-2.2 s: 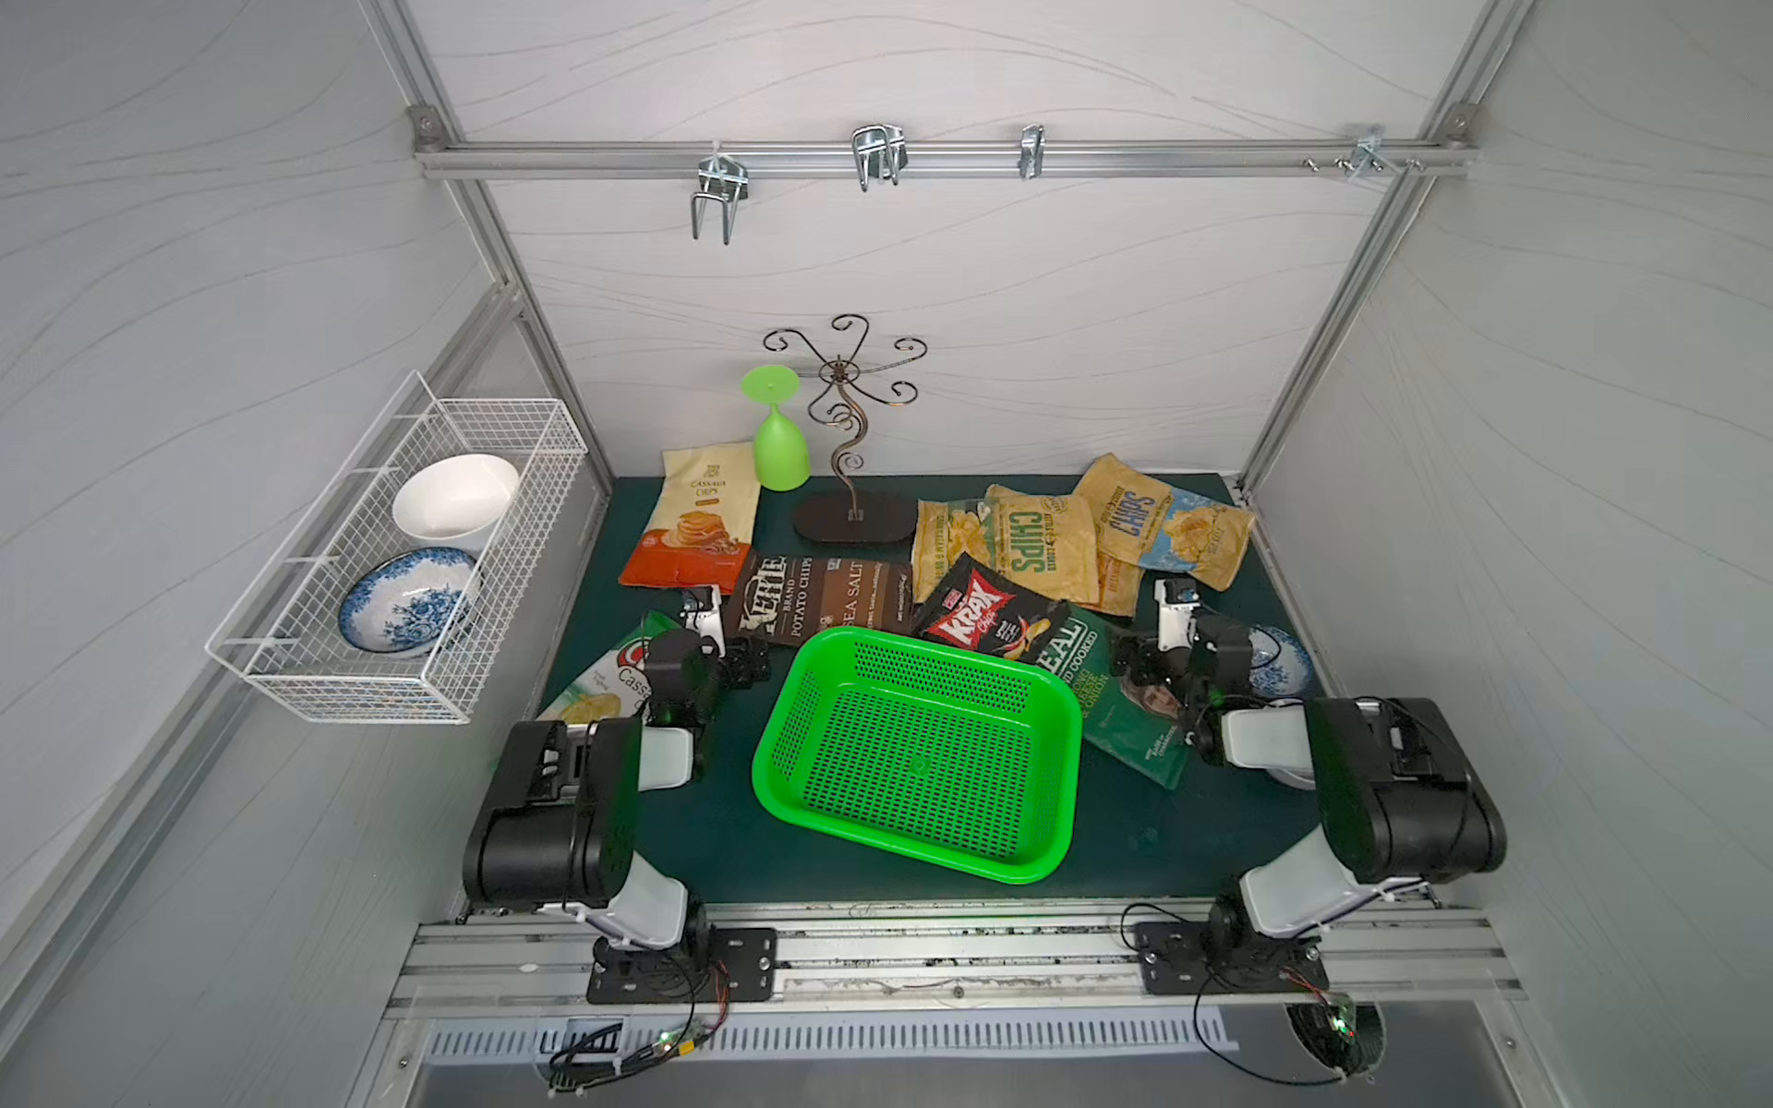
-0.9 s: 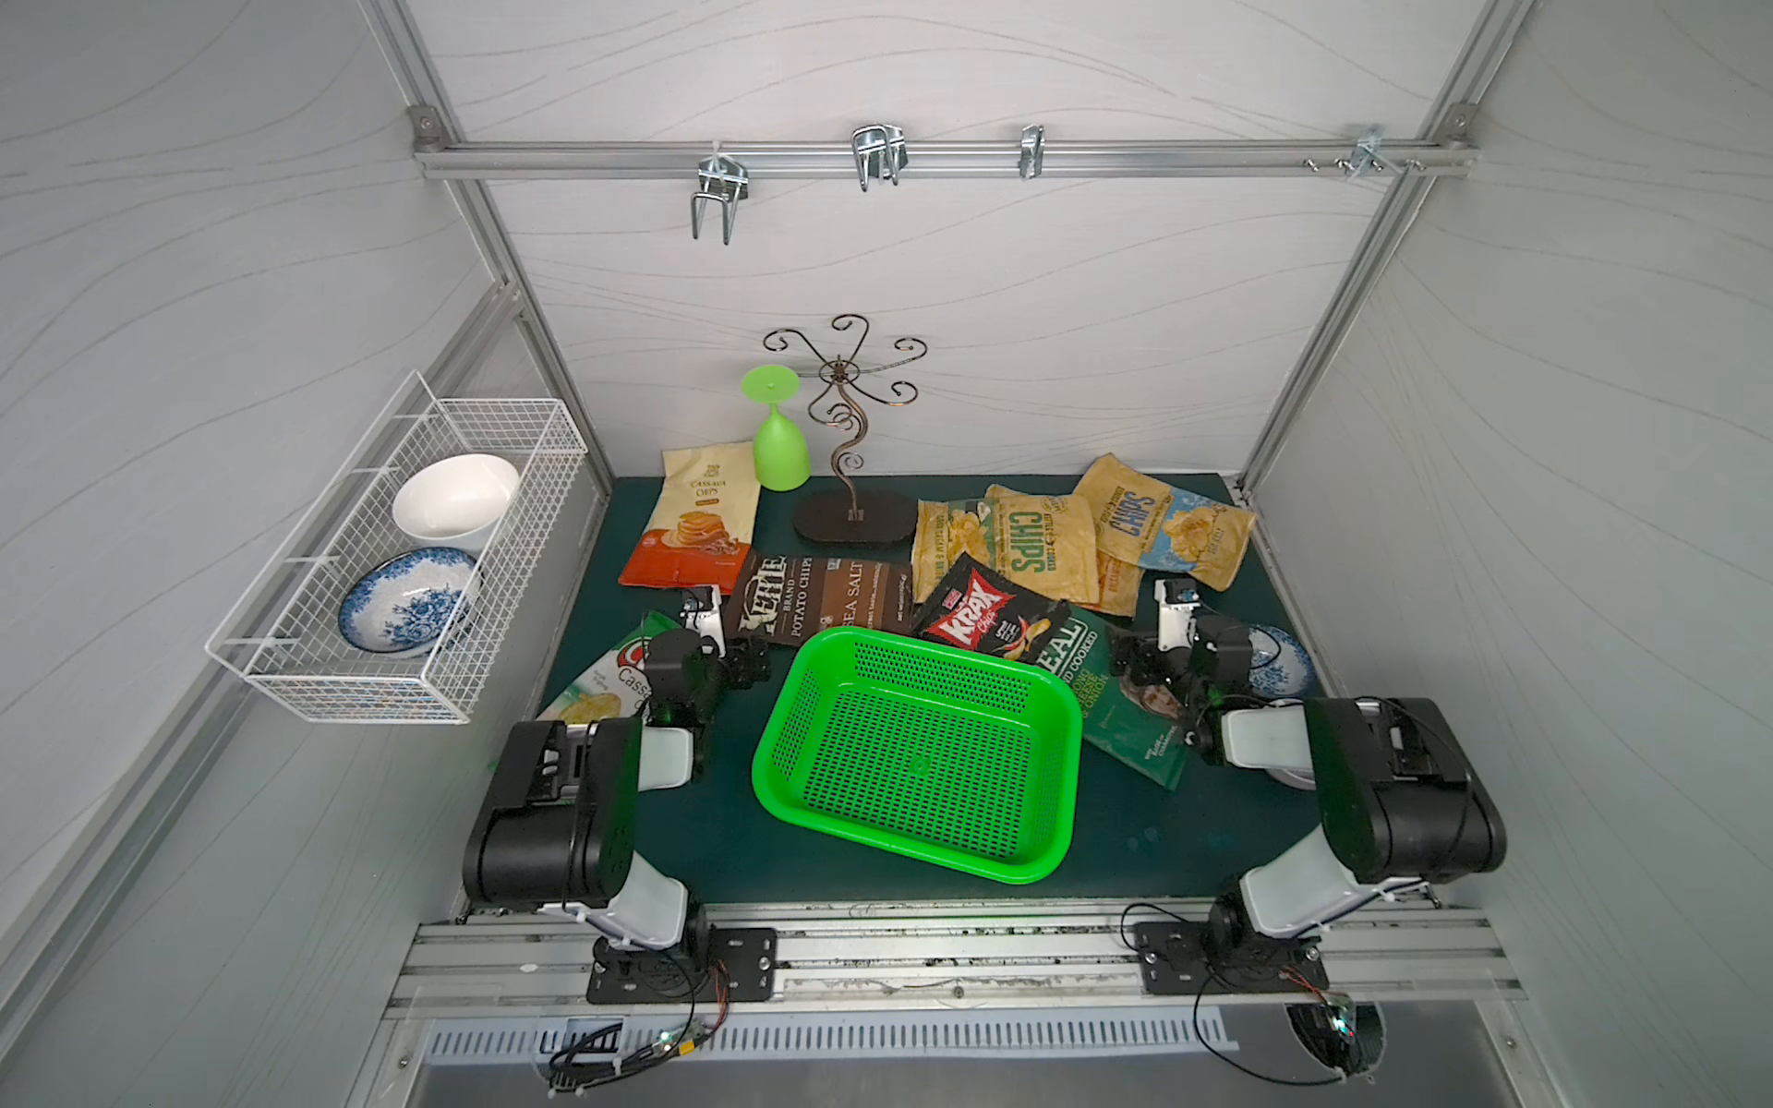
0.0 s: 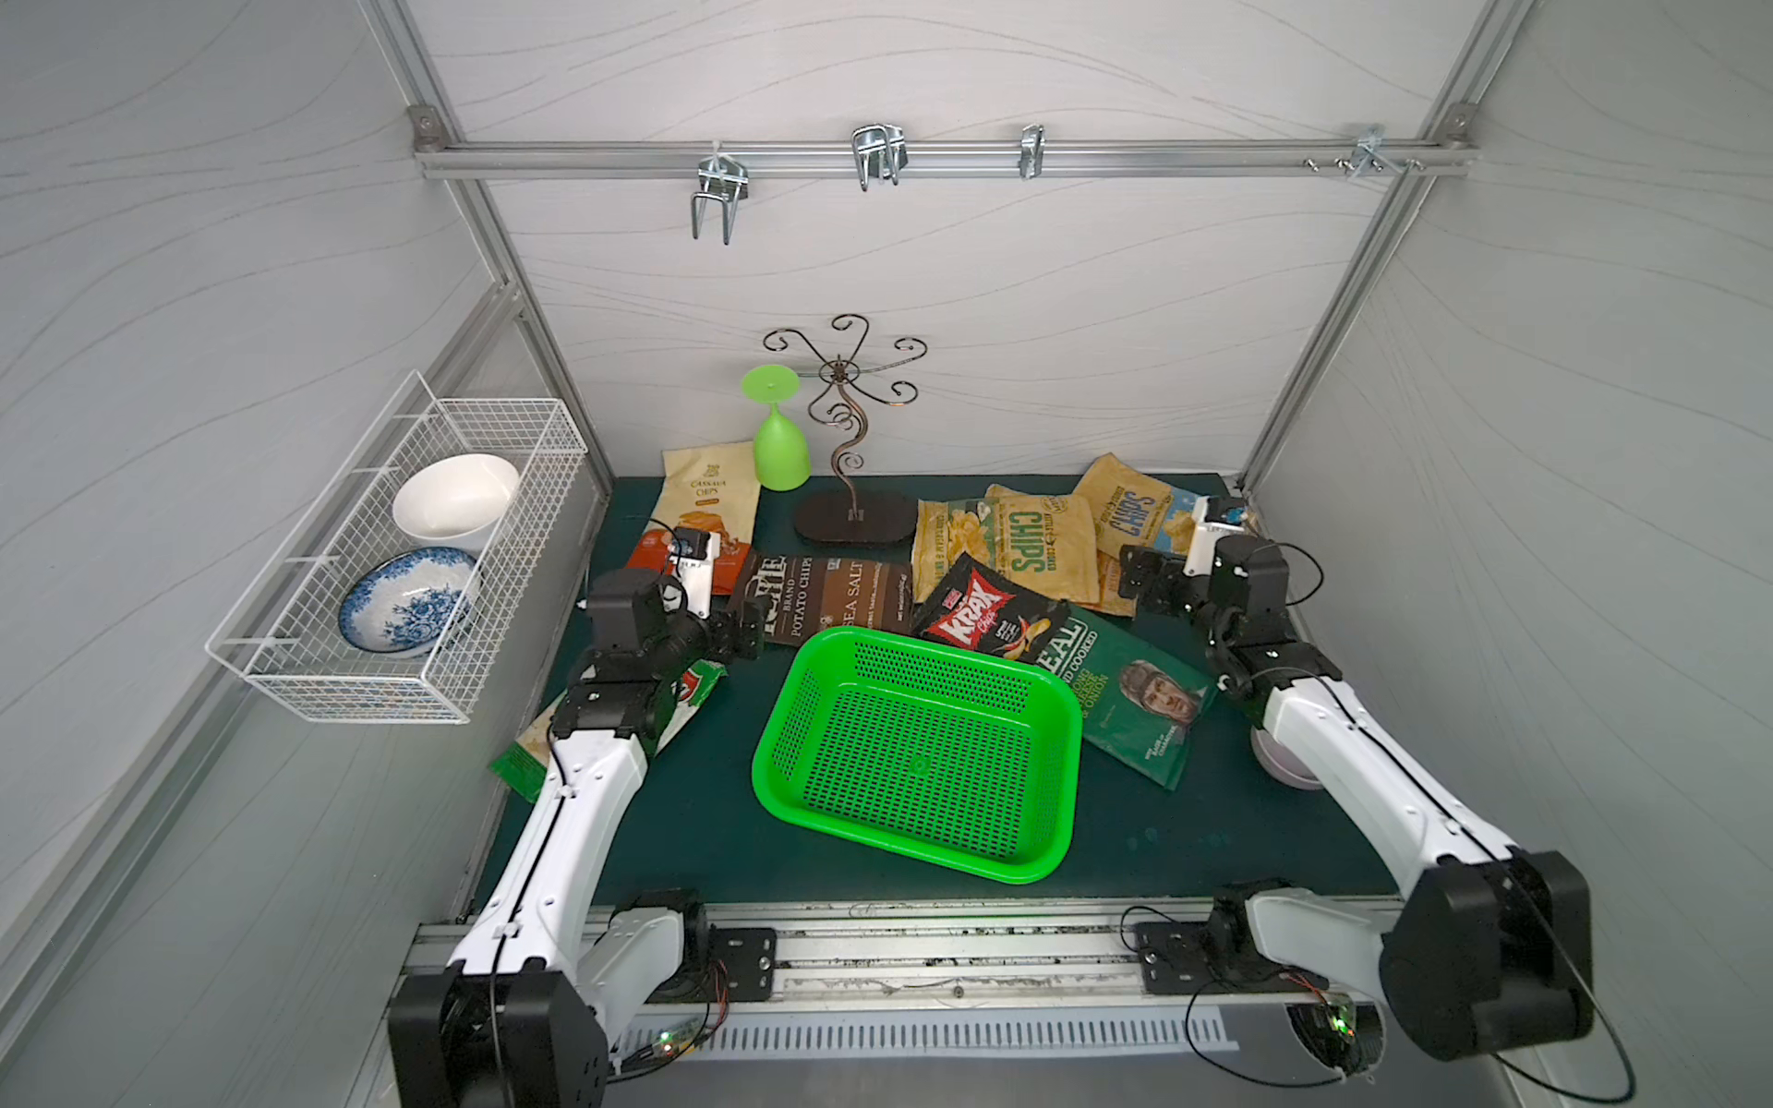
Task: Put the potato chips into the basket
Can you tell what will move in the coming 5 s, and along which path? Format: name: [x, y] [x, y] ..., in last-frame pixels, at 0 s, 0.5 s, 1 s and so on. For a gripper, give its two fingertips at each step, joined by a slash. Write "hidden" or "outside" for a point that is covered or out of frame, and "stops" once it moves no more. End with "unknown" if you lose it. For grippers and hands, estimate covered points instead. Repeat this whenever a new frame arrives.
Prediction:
dark green REAL chips bag: [1122, 692] [1122, 692] [1122, 692] [1122, 692] [1122, 692] [1122, 692] [1122, 692] [1122, 691] [1121, 684] [1115, 667] [1131, 635]
robot's left gripper: [702, 585]/[770, 599] [739, 644]/[796, 651] [739, 679]/[796, 686] stops
robot's right gripper: [1125, 550]/[1191, 564] [1141, 608]/[1189, 645] [1155, 722]/[1194, 758] [1163, 748]/[1196, 782] [1168, 746]/[1198, 779] [1160, 748]/[1188, 783] [1160, 750]/[1181, 777] [1154, 739]/[1169, 758] [1165, 740]/[1166, 741] [1160, 672]/[1161, 673] [1165, 587]/[1166, 587]

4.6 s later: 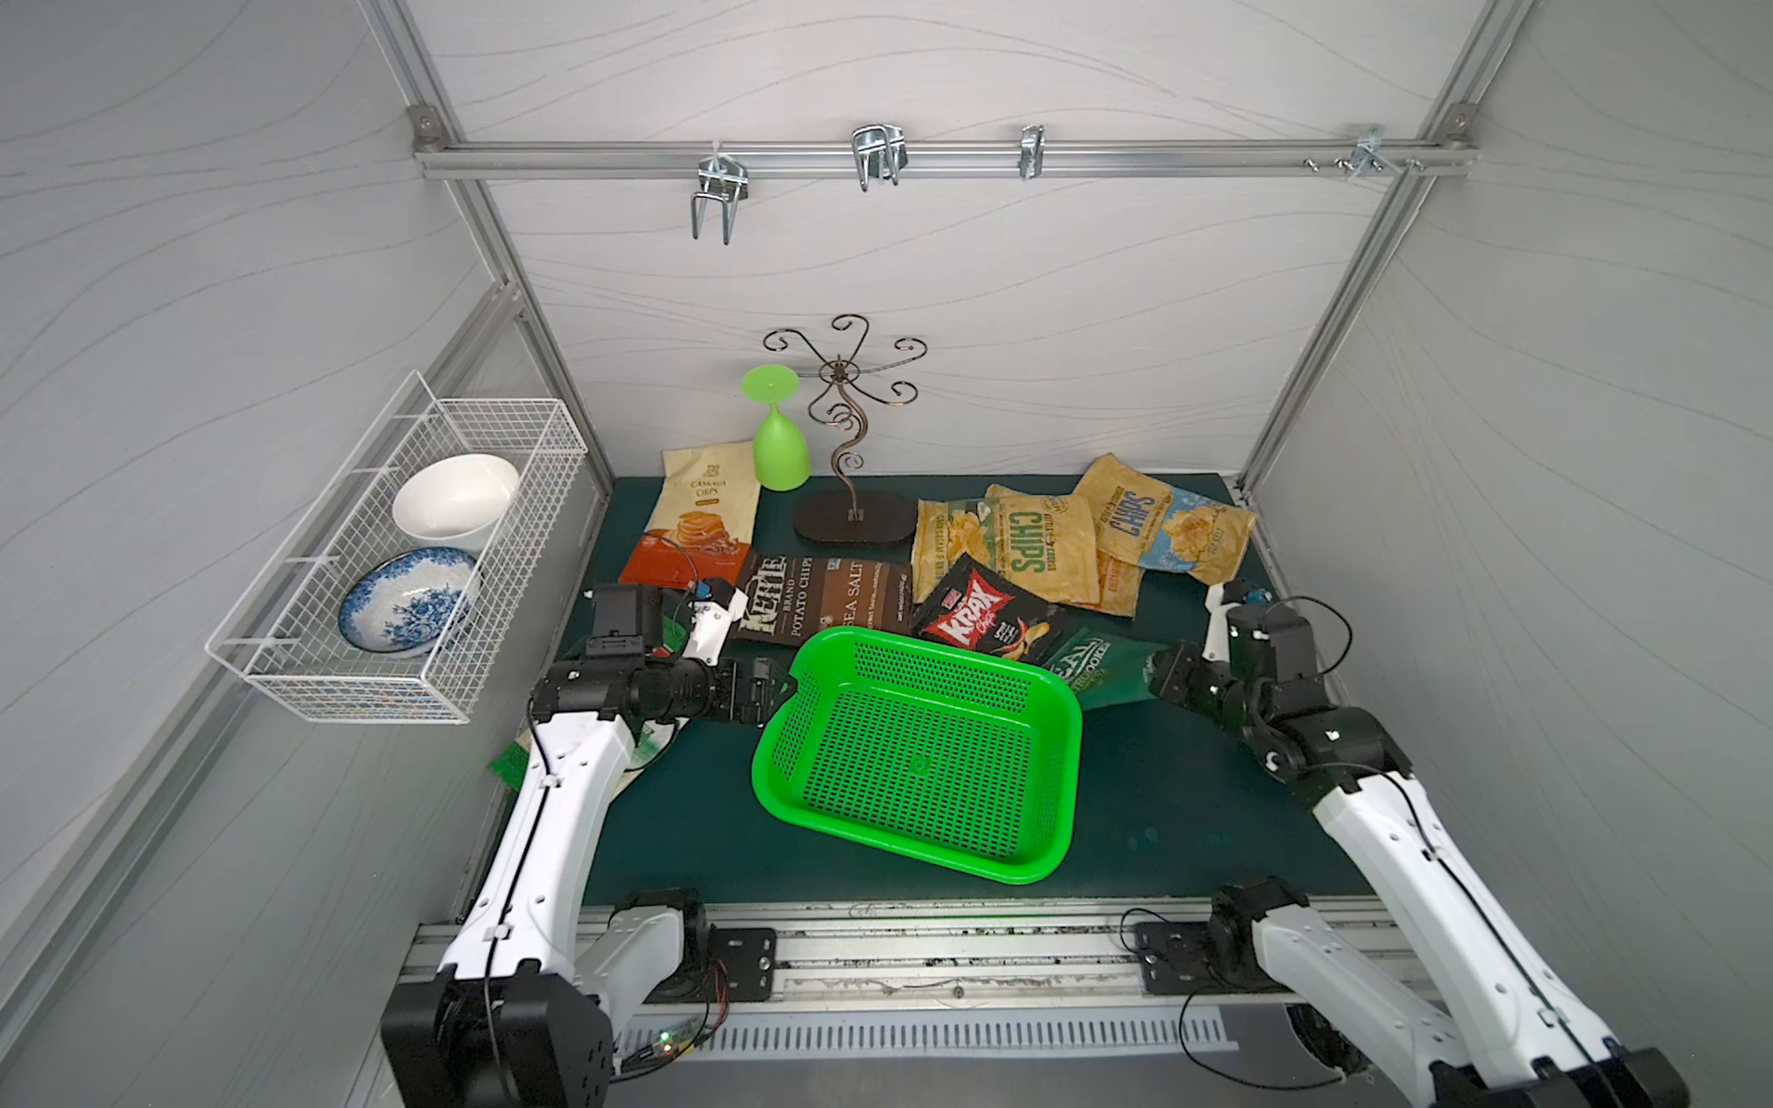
dark green REAL chips bag: [1114, 662] [1136, 629] [1042, 618] [956, 644] [871, 671] [830, 684] [828, 698] [842, 724] [878, 746] [917, 762] [917, 762]
robot's right gripper: [1158, 657]/[1160, 658] [1166, 574]/[1168, 575] [1100, 546]/[1102, 546] [950, 608]/[951, 607] [874, 605]/[876, 603] [833, 591]/[835, 590] [825, 602]/[826, 601] [849, 655]/[850, 654] [894, 689]/[925, 658] [951, 722]/[993, 695] [1033, 649]/[1074, 653]

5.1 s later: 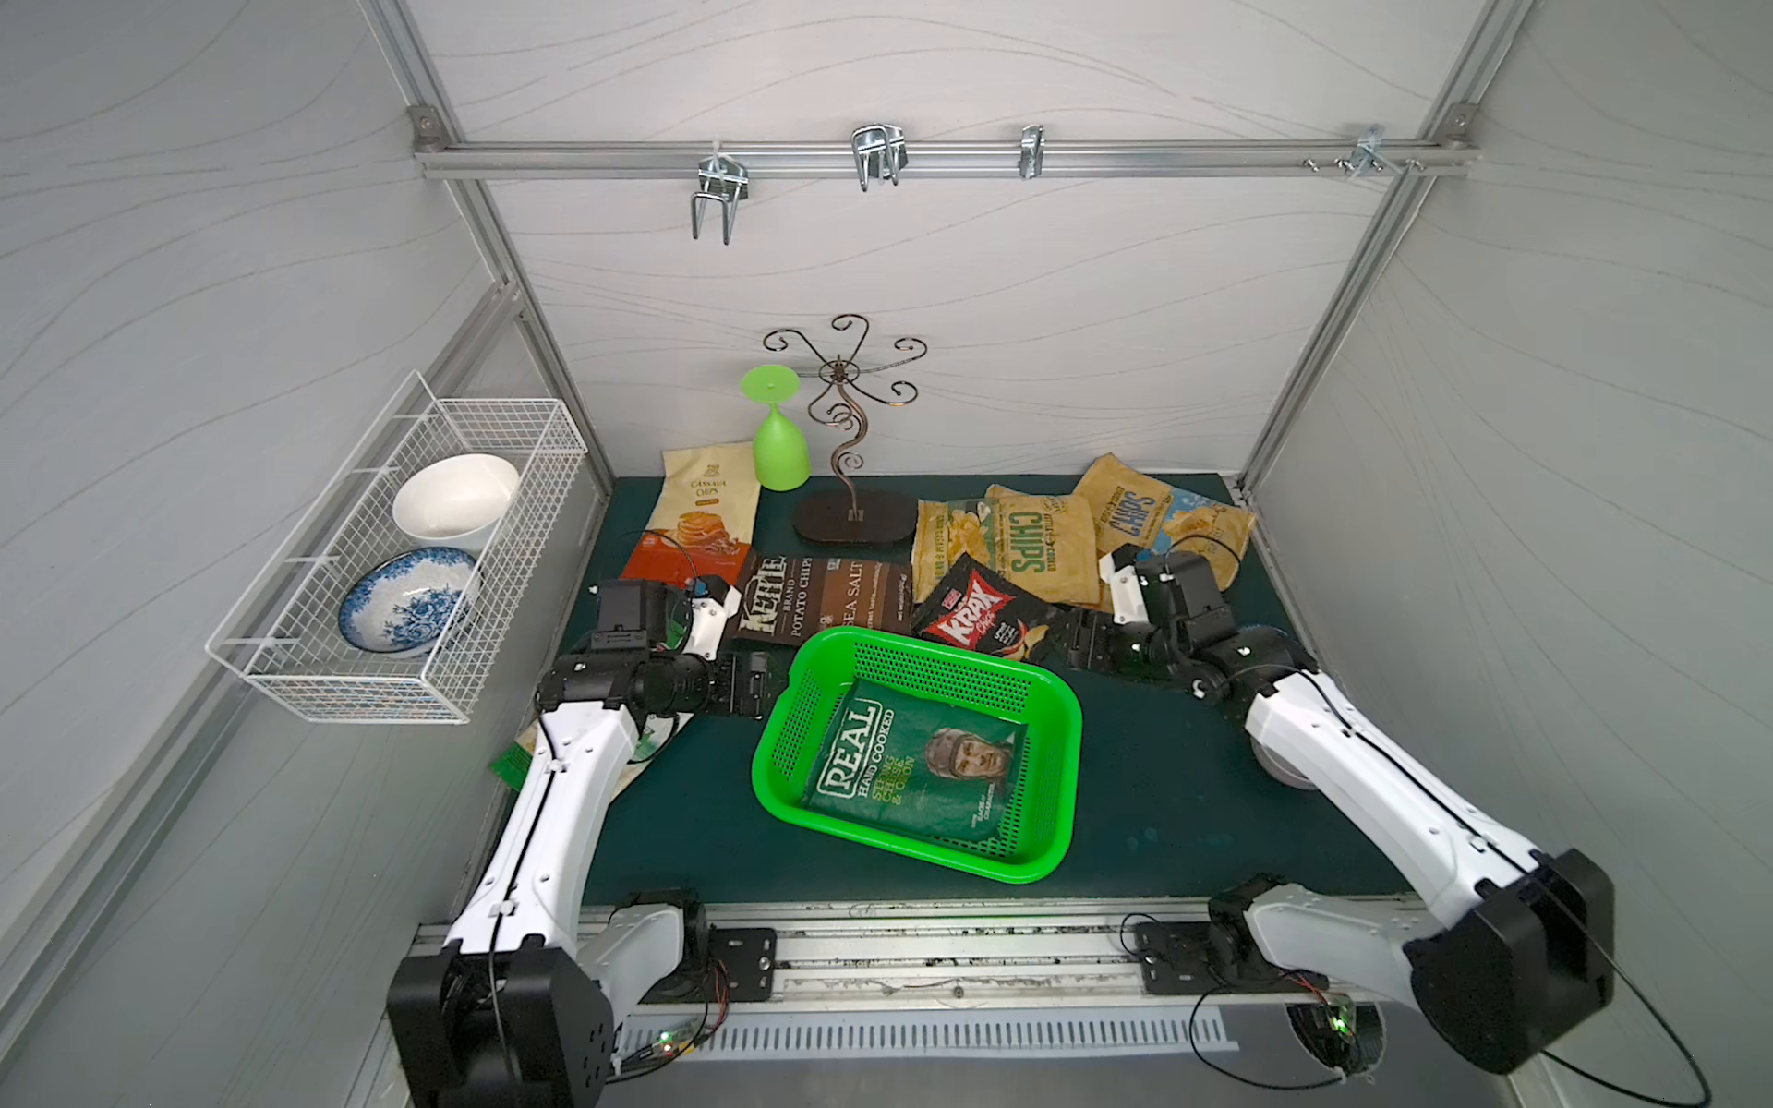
black and red Krax chips bag: [983, 615] [983, 615] [981, 612] [981, 605] [1001, 593] [1038, 573] [1021, 588] [903, 659] [841, 708] [826, 727] [837, 740]
robot's right gripper: [1044, 639]/[1084, 647] [1028, 638]/[1062, 657] [1012, 615]/[1041, 638] [1012, 613]/[1020, 620] [1023, 577]/[1024, 578] [1042, 546]/[1043, 547] [1022, 561]/[1023, 561] [897, 645]/[898, 645] [820, 697]/[822, 697] [807, 698]/[808, 698] [827, 727]/[830, 727]

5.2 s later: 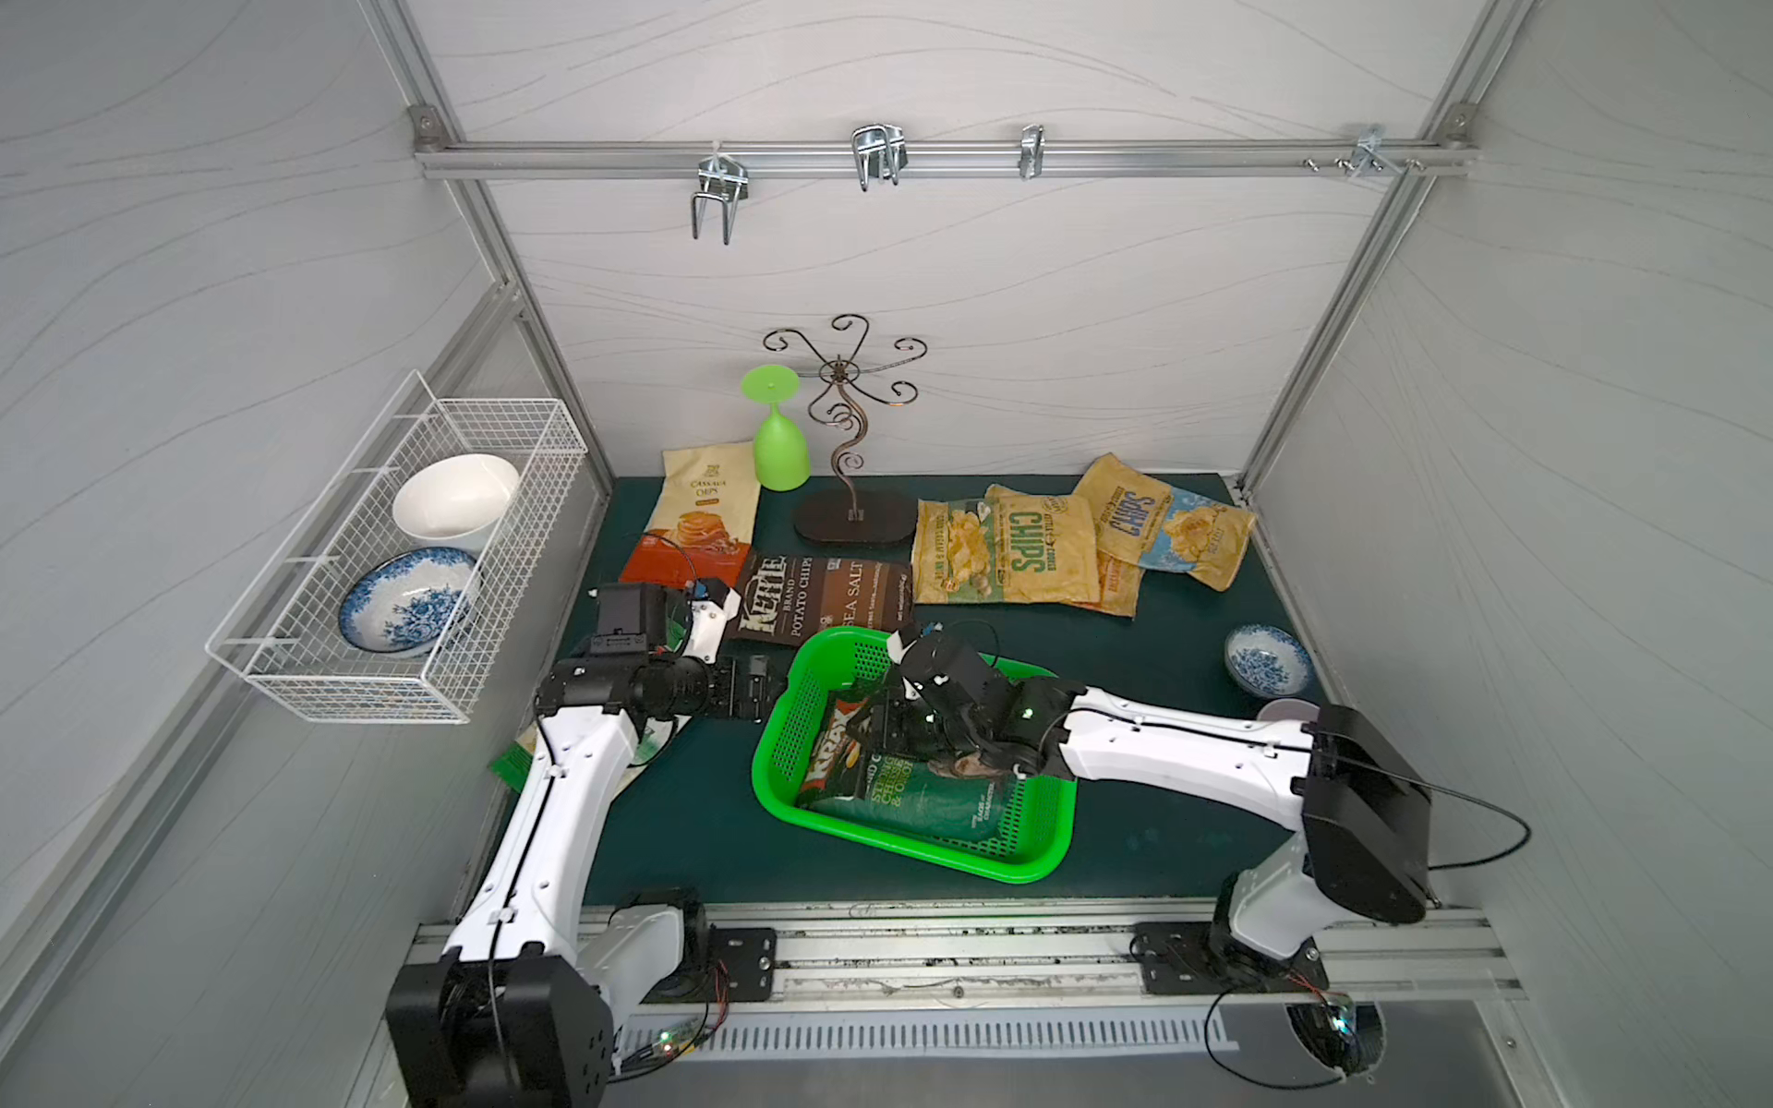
tan bag with green CHIPS lettering: [1006, 548] [1006, 548] [1006, 548] [1006, 548] [1006, 548] [1006, 548] [1004, 548] [1002, 547] [1001, 542] [1022, 551] [1060, 578]
robot's right gripper: [847, 728]/[866, 732] [932, 694]/[963, 698] [955, 686]/[985, 691] [1058, 616]/[1082, 632] [1088, 557]/[1111, 580] [1080, 542]/[1105, 561] [1069, 554]/[1090, 570] [1068, 571]/[1074, 575] [1071, 557]/[1071, 557] [1054, 506]/[1055, 506] [1094, 482]/[1095, 482]

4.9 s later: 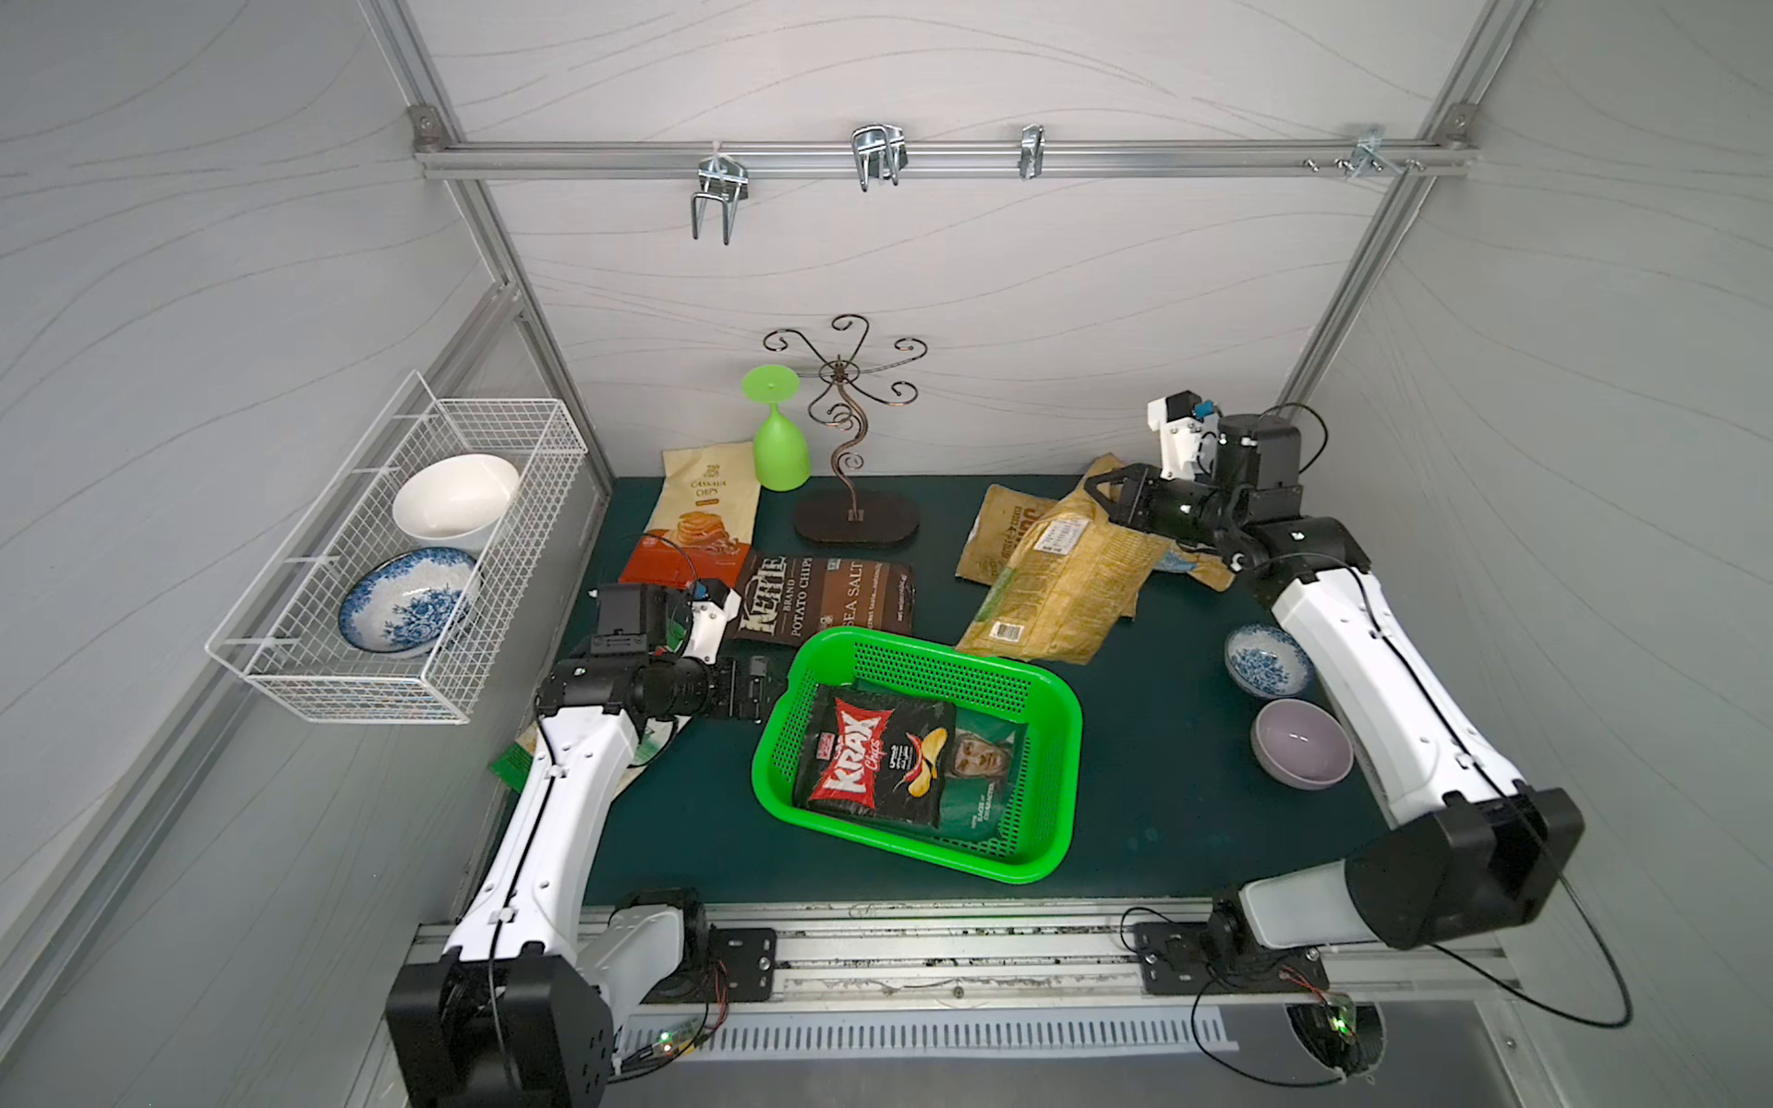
tan bag with green CHIPS lettering: [1061, 579] [1056, 572] [996, 667] [889, 659] [862, 643] [826, 637] [830, 660] [858, 683] [892, 706] [914, 759] [914, 759]
robot's right gripper: [1086, 484]/[1087, 484] [1116, 491]/[1117, 491] [1034, 550]/[1034, 549] [906, 579]/[906, 579] [857, 564]/[858, 564] [817, 551]/[818, 550] [821, 569]/[822, 568] [855, 632]/[856, 632] [915, 698]/[931, 666] [955, 689]/[980, 654] [907, 735]/[933, 710]

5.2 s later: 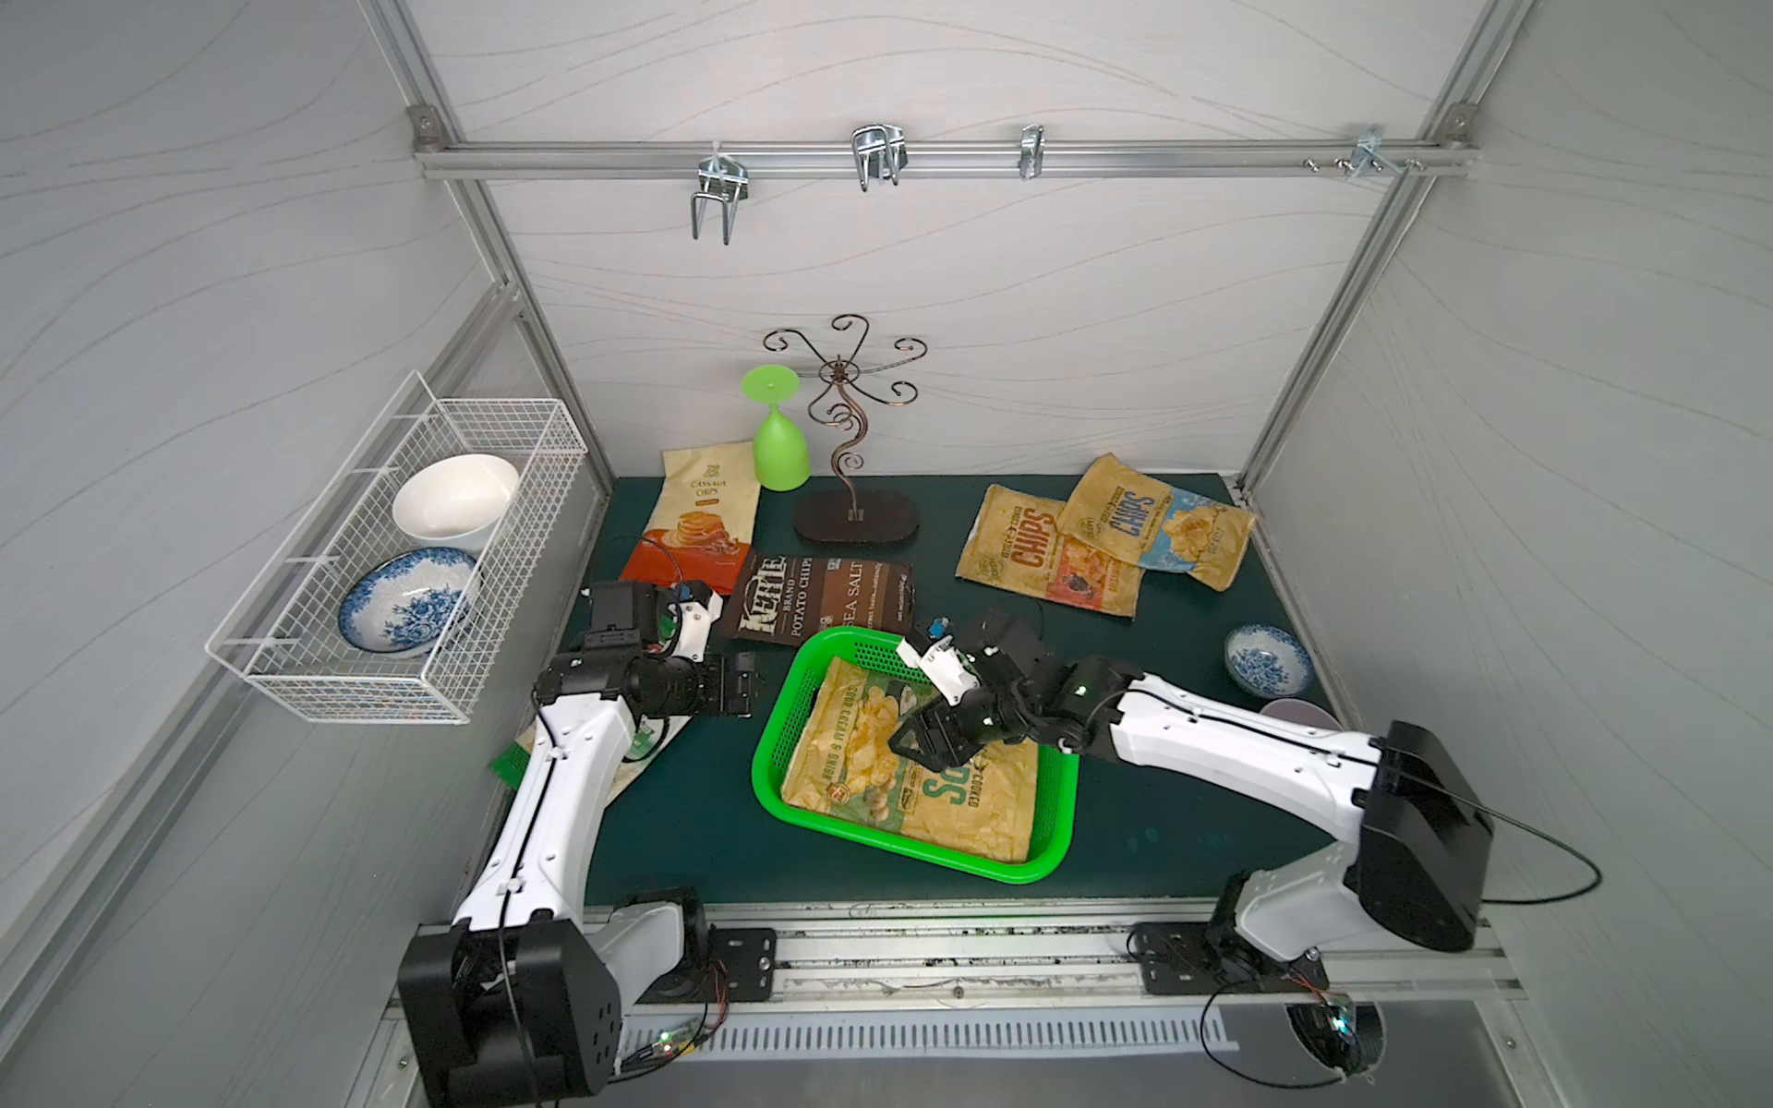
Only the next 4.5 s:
robot's right gripper: [892, 745]/[921, 723] [892, 764]/[925, 744] [935, 681]/[969, 668] [1096, 593]/[1124, 615] [1108, 606]/[1126, 636] [1113, 597]/[1125, 626] [1108, 581]/[1113, 599] [1107, 588]/[1107, 590] [1094, 518]/[1095, 519] [1085, 483]/[1086, 484]

